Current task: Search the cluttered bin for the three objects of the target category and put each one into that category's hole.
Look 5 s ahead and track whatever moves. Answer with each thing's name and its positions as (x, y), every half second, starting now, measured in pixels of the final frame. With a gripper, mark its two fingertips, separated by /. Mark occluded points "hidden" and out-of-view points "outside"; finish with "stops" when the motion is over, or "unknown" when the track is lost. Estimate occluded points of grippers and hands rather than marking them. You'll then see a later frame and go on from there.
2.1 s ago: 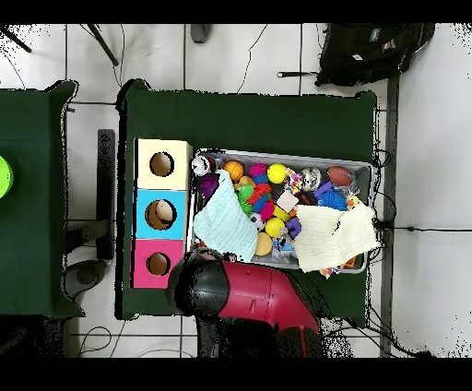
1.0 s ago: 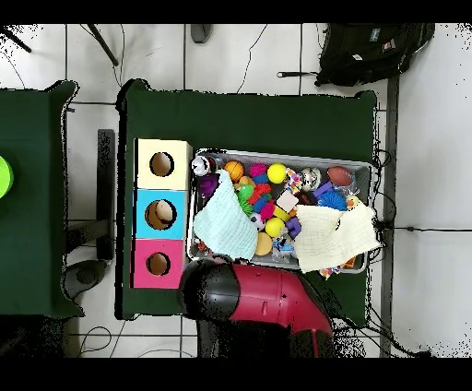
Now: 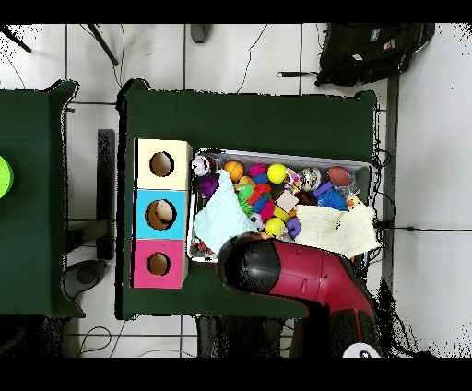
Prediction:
robot gripper: (248, 246)/(265, 248) (257, 243)/(275, 244) (264, 243)/(282, 244) (269, 244)/(287, 246) (271, 246)/(288, 247) (270, 247)/(288, 249) (270, 249)/(288, 250) (273, 250)/(290, 251) (279, 252)/(295, 255) (281, 255)/(295, 257) (277, 253)/(290, 255)

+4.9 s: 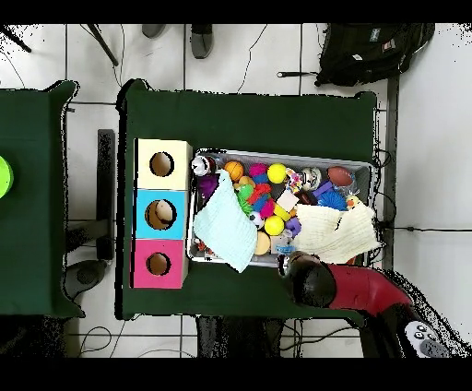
small clear plastic bottle with blue label: (285, 249) (277, 249) (274, 249) (278, 247) (278, 247) (265, 245) (250, 242) (237, 241) (222, 240) (209, 240) (200, 240)
robot gripper: (279, 253)/(292, 255) (271, 255)/(284, 255) (268, 254)/(282, 255) (271, 253)/(284, 255) (270, 253)/(284, 255) (257, 251)/(271, 253) (242, 248)/(255, 251) (228, 247)/(242, 250) (213, 246)/(227, 249) (200, 245)/(213, 249) (191, 244)/(204, 249)

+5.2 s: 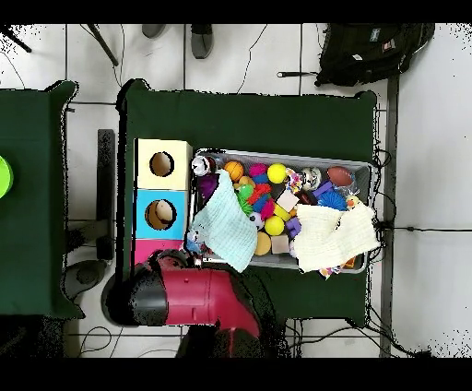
small clear plastic bottle with blue label: (197, 241) (189, 238) (191, 232) (198, 225) (205, 207) (186, 189) (161, 172) (144, 161) (142, 160) (143, 160) (139, 158)
robot gripper: (188, 243)/(200, 249) (180, 240)/(191, 247) (182, 233)/(193, 241) (188, 226)/(199, 234) (195, 209)/(205, 217) (176, 192)/(186, 200) (151, 175)/(162, 183) (135, 165)/(145, 173) (133, 164)/(143, 172) (134, 164)/(145, 172) (131, 162)/(141, 170)

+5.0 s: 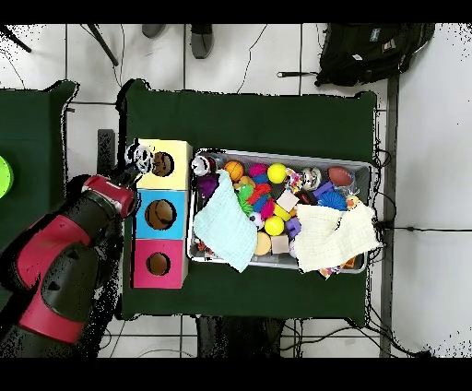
small clear plastic bottle with blue label: (139, 158) (147, 163) (162, 171) (171, 176) (175, 179) (173, 182) (169, 184) (166, 184) (163, 187) (164, 190) (171, 195)
robot gripper: (131, 162)/(141, 170) (138, 167)/(148, 175) (152, 175)/(163, 183) (160, 180)/(171, 188) (164, 183)/(176, 190) (162, 186)/(174, 193) (159, 187)/(170, 195) (155, 188)/(166, 195) (153, 190)/(164, 197) (155, 194)/(166, 201) (161, 198)/(172, 205)

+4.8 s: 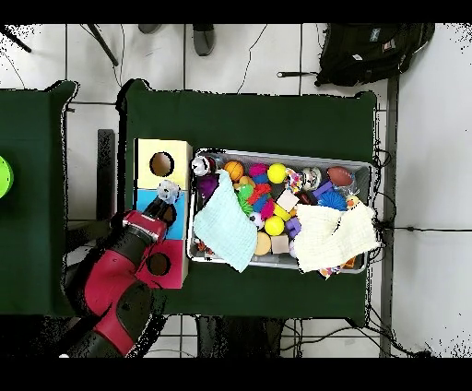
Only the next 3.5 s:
small clear plastic bottle with blue label: (168, 193) (176, 198) (171, 201) (157, 206) (157, 207) (159, 206) (160, 207) (159, 210)
robot gripper: (159, 197)/(170, 204) (164, 201)/(176, 207) (161, 204)/(172, 211) (147, 209)/(159, 216) (147, 210)/(159, 217) (149, 209)/(161, 216) (149, 210)/(161, 217) (147, 212)/(161, 220)

